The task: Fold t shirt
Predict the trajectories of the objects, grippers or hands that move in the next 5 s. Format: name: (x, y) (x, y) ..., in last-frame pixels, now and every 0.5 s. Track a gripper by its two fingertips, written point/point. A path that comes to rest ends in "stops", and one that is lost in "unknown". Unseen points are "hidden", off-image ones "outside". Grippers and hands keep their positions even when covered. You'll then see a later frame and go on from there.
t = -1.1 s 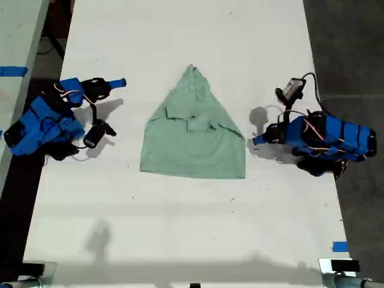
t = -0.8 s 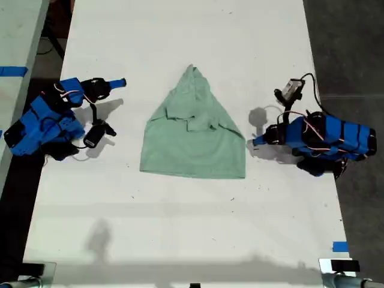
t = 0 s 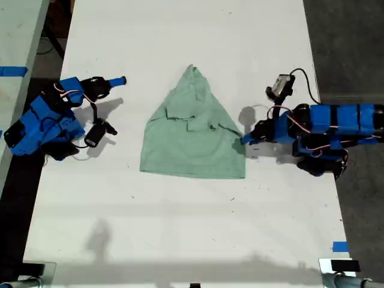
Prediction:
robot's right gripper: (251, 141)/(246, 140) (249, 152)/(236, 148) (254, 147)/(253, 147) (230, 136)/(230, 136) (215, 138)/(199, 140) (250, 133)/(249, 133) (255, 138)/(254, 138) stops

